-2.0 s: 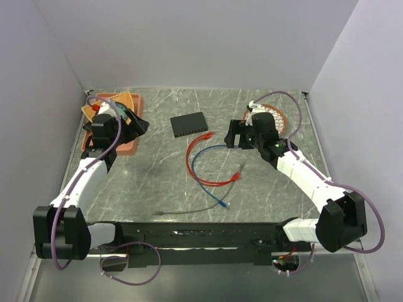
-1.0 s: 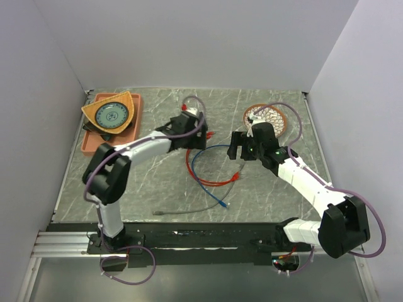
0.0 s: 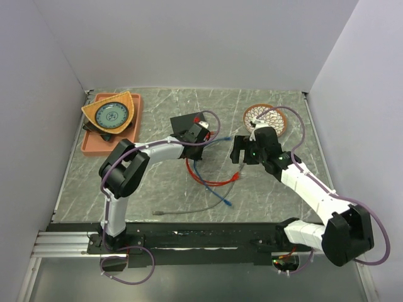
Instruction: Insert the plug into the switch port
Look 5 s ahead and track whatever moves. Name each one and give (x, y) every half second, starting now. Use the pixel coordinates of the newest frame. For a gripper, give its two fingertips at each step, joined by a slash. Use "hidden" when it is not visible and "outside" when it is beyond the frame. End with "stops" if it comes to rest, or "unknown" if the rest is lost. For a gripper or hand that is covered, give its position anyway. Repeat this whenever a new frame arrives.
blue ethernet cable: (196, 170) (198, 172) (205, 176) (209, 178) (213, 176) (220, 171) (216, 172) (212, 174) (211, 176) stops
robot's left gripper: (196, 157)/(196, 157) (196, 160)/(196, 160) (201, 157)/(201, 157) (206, 158)/(206, 158) (207, 157)/(208, 157) (186, 144)/(204, 140) (191, 129)/(201, 129) (201, 130)/(207, 131) (204, 129)/(207, 130) (205, 128)/(205, 128) (203, 130)/(203, 130)
robot's right gripper: (231, 156)/(250, 156) (228, 152)/(247, 152) (210, 145)/(224, 149) (207, 141)/(214, 145) (211, 135)/(211, 135) (215, 136)/(215, 136) (208, 151)/(208, 151) (201, 157)/(201, 157) (199, 160)/(199, 160) (199, 160)/(202, 154) (197, 142)/(206, 135)

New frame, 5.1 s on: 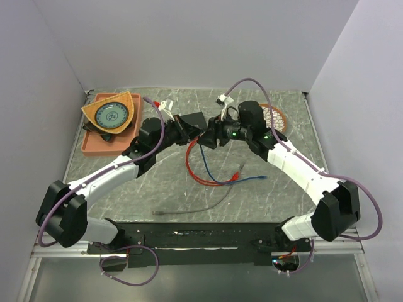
blue ethernet cable: (213, 178) (214, 178) (215, 177) (217, 177) (217, 177) (217, 177) (217, 178) (218, 180) (219, 181) stops
robot's left gripper: (202, 130)/(202, 130) (200, 129)/(201, 129) (196, 129)/(201, 128) (188, 126)/(199, 123) (196, 126)/(202, 125) (200, 128)/(202, 128) (199, 129)/(199, 129) (197, 130)/(197, 130) stops
robot's right gripper: (197, 141)/(205, 136) (195, 139)/(199, 137) (195, 139)/(195, 139) (198, 143)/(198, 143) (197, 145)/(197, 145) (197, 144)/(197, 144) (195, 143)/(203, 137) (194, 142)/(202, 137) (192, 144)/(196, 141) stops

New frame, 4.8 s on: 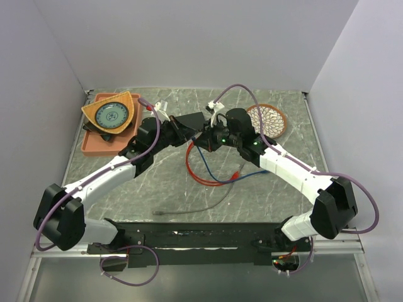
black network switch: (189, 124) (189, 124) (189, 124) (189, 124) (188, 124) (174, 137) (165, 156) (162, 172) stops
blue ethernet cable: (220, 181) (227, 184) (244, 191) (246, 192) (246, 194) (246, 194) (244, 196) (240, 200) (235, 205) (230, 207) (227, 208)
robot's left gripper: (196, 131)/(197, 131) (189, 130)/(203, 124) (185, 115)/(204, 112) (186, 108)/(204, 111) (184, 112)/(201, 114) (169, 125)/(186, 123) (159, 147)/(176, 142) (153, 152)/(171, 146) (143, 168)/(160, 160) (145, 173)/(161, 165) (146, 170)/(162, 163)
robot's right gripper: (195, 142)/(195, 142) (199, 143)/(199, 143) (213, 159)/(213, 159) (215, 160)/(215, 160) (215, 162)/(215, 162) (214, 163)/(214, 163) (213, 166)/(213, 166) (206, 175)/(206, 175) (196, 184)/(196, 184) (191, 190)/(191, 190) (188, 189)/(188, 189)

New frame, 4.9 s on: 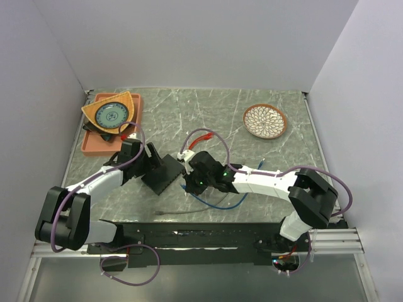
blue ethernet cable: (227, 208) (227, 208) (226, 208) (222, 209) (220, 209) (219, 209) (219, 209) stops
robot's left gripper: (147, 170)/(163, 162) (147, 172)/(163, 164) (145, 173)/(161, 165) (150, 171)/(163, 166) (153, 171)/(166, 165) (155, 171)/(167, 165) stops
robot's right gripper: (187, 189)/(187, 189) (189, 190)/(189, 190) (187, 192)/(187, 192) (182, 194)/(182, 194) (180, 196)/(180, 196) (179, 195)/(179, 195) (178, 195)/(178, 195) (178, 195)/(178, 195) stops

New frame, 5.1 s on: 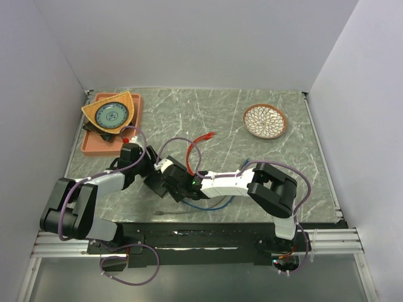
blue ethernet cable: (215, 209) (214, 210) (212, 211) (212, 211) (211, 211) (209, 210) stops
robot's left gripper: (156, 169)/(166, 164) (155, 171)/(163, 166) (154, 171)/(162, 166) (154, 171)/(160, 167) (154, 170)/(161, 166) (159, 168)/(166, 163) (159, 168)/(171, 160) (152, 165)/(168, 157) (149, 167)/(165, 159) (140, 165)/(150, 152) (136, 168)/(143, 154)
robot's right gripper: (174, 193)/(174, 193) (173, 194)/(173, 194) (172, 195)/(172, 195) (172, 195)/(172, 195) (171, 195)/(171, 195) (165, 190)/(165, 190) (168, 178)/(179, 173) (176, 178)/(194, 168) (168, 203)/(181, 186) (160, 217)/(167, 201) (159, 217)/(164, 205)

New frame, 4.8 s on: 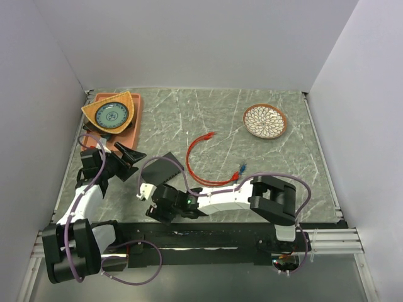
grey ethernet cable: (210, 207) (209, 206) (210, 205) (221, 198) (233, 191) (242, 187) (237, 191) (231, 196) stops
robot's left gripper: (137, 168)/(144, 154) (136, 168)/(143, 155) (135, 168)/(142, 155) (135, 169)/(142, 155) (135, 169)/(143, 156) (136, 167)/(144, 155) (152, 160)/(163, 152) (166, 166)/(176, 160) (174, 168)/(182, 164) (174, 159)/(181, 160) (187, 167)/(191, 170)
robot's right gripper: (159, 218)/(165, 204) (159, 212)/(159, 212) (165, 210)/(165, 210) (171, 190)/(171, 190) (211, 156)/(211, 156) (216, 148)/(216, 148) (194, 171)/(194, 171) (185, 177)/(185, 177) (185, 172)/(185, 172) (191, 170)/(191, 170) (192, 172)/(192, 172)

